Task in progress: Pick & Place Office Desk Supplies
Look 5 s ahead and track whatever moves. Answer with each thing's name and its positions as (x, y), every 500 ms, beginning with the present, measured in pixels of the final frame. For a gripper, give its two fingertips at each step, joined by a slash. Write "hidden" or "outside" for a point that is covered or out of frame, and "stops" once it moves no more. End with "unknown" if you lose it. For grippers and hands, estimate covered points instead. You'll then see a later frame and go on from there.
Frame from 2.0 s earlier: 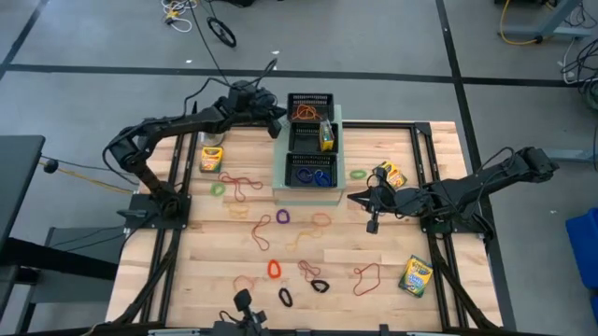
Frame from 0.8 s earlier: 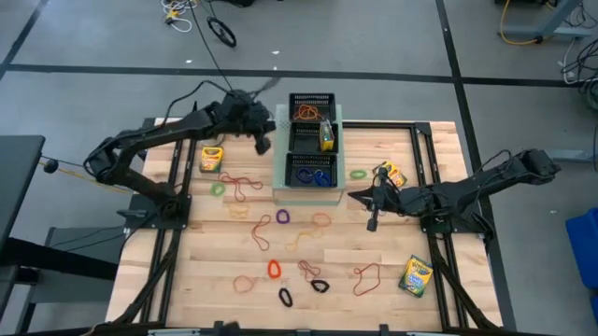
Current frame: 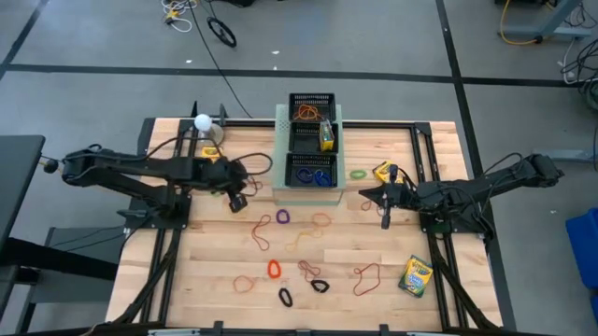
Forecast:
red rubber band: (247, 183) (247, 183) (247, 182) (249, 181) hidden (295, 99) (301, 106) stops
robot's left gripper: (245, 185)/(245, 185) (244, 177)/(246, 183) (243, 180)/(244, 183) (245, 154)/(245, 154) (261, 89)/(261, 89) (297, 73)/(297, 74) (303, 84)/(306, 89) (286, 97)/(287, 100) (270, 149)/(270, 149) (269, 185)/(269, 186) (265, 219)/(265, 219)

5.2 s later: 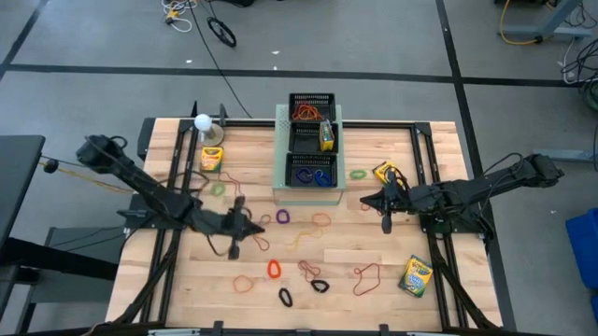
black hair tie: (285, 297) (285, 297) (285, 297) (285, 297) (287, 294) (290, 275) (301, 213) (304, 175) stops
robot's left gripper: (265, 230)/(265, 231) (272, 263)/(271, 270) (281, 297)/(277, 304) (287, 294)/(284, 300) (285, 293)/(282, 297) (286, 289)/(286, 290) (296, 209)/(296, 209) (303, 173)/(303, 174) (303, 168)/(305, 174) (282, 199)/(281, 203) (245, 222)/(245, 222)

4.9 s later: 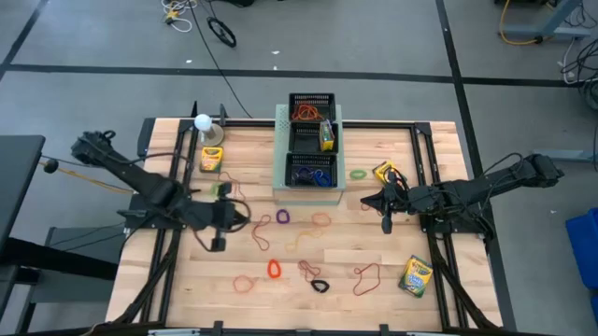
yellow rubber band: (237, 211) (237, 211) (237, 211) (237, 211) (238, 211) (238, 211) (239, 212) hidden hidden hidden (306, 97)
robot's left gripper: (249, 221)/(249, 221) (244, 212)/(244, 213) (233, 205)/(236, 213) (233, 203)/(236, 211) (234, 202)/(238, 210) (237, 203)/(241, 212) (242, 208)/(243, 211) (243, 205)/(243, 205) (248, 177)/(248, 177) (267, 122)/(267, 122) (300, 94)/(300, 94)

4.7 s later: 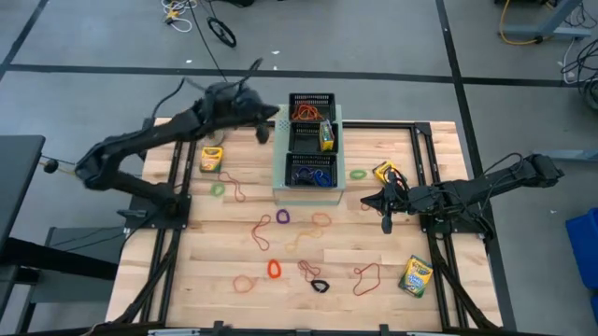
yellow rubber band: hidden (306, 97) (309, 103) (310, 110) stops
robot's left gripper: (279, 110)/(279, 110) (306, 93)/(306, 93) (309, 98)/(309, 100) (301, 87)/(304, 94) (280, 111)/(280, 112) (270, 140)/(270, 141) (263, 160)/(263, 161) (261, 166)/(261, 166) stops
robot's right gripper: (361, 201)/(361, 200) (361, 201)/(361, 200) (361, 201)/(361, 200) (361, 201)/(361, 200) (361, 201)/(361, 200) (360, 211)/(360, 210) (360, 211)/(360, 210) (357, 201)/(357, 200) (359, 226)/(359, 225) (362, 266)/(361, 257) (361, 275)/(359, 267)

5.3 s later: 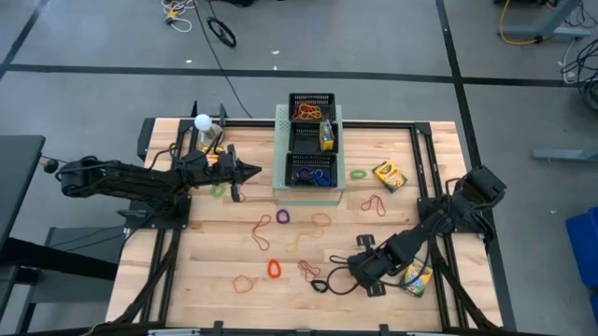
red rubber band: (367, 278) (363, 277) (332, 194) (311, 138) (306, 121) (302, 107) stops
robot's right gripper: (359, 272)/(359, 269) (355, 271)/(355, 270) (328, 220)/(328, 220) (315, 85)/(315, 85) (305, 84)/(305, 84) (309, 91)/(313, 86) (334, 80)/(338, 74) (366, 97)/(366, 96) (383, 144)/(383, 144) (387, 165)/(387, 159) (384, 170)/(383, 163)

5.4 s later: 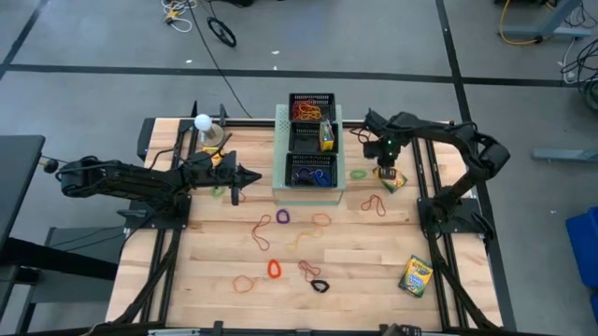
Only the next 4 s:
yellow crayon box: (390, 175) (390, 175) (390, 176) (391, 178) (392, 178) (395, 182) (390, 182) (384, 172) (377, 166)
robot's right gripper: (381, 167)/(381, 166) (385, 168)/(384, 162) (384, 173)/(382, 166) (385, 168)/(385, 167) (384, 169)/(383, 162) (389, 177)/(388, 172) (385, 170)/(386, 170) (385, 161)/(385, 161) (387, 162)/(387, 162)

